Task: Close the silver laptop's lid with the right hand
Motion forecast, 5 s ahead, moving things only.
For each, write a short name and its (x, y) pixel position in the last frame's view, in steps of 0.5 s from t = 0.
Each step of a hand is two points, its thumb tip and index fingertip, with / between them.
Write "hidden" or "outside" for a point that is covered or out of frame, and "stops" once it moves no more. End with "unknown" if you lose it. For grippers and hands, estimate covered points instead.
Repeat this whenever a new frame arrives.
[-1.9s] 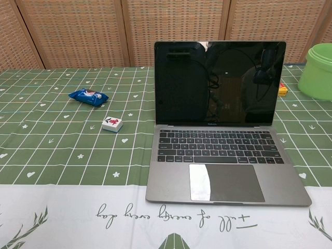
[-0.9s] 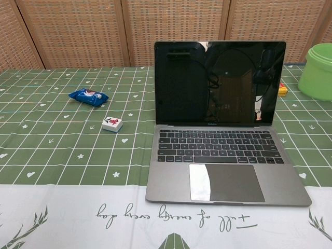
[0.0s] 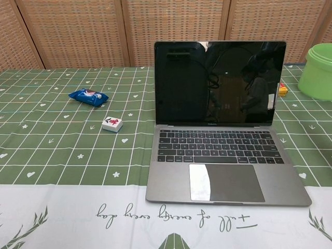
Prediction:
silver laptop: (221, 125) (221, 125) (221, 125) (220, 125) (218, 123) (217, 122) (216, 123) (217, 125) (218, 130) (218, 134) (218, 137)
black five-fingered robot hand: outside (313, 61)/(317, 48) (294, 61)/(298, 52) (278, 50)/(279, 46) (273, 43)/(270, 41) (274, 35)/(267, 34) (277, 34)/(269, 33) (281, 36)/(272, 36) (285, 42)/(275, 40) (287, 45)/(276, 43) (291, 52)/(278, 49)

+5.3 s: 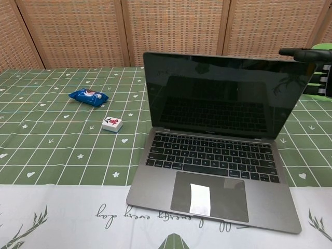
silver laptop: (218, 139) (217, 144) (217, 149) (215, 160) (214, 170) (214, 176) (213, 178) (212, 180) stops
black five-fingered robot hand: (294, 56)/(279, 52) (296, 62)/(278, 59) (299, 66)/(278, 64) (303, 77)/(274, 75) (297, 103)/(263, 98) (286, 129)/(252, 122) (276, 156)/(244, 146) (266, 176)/(238, 164) (264, 181)/(237, 168) (282, 155)/(245, 128) (316, 141)/(282, 85)

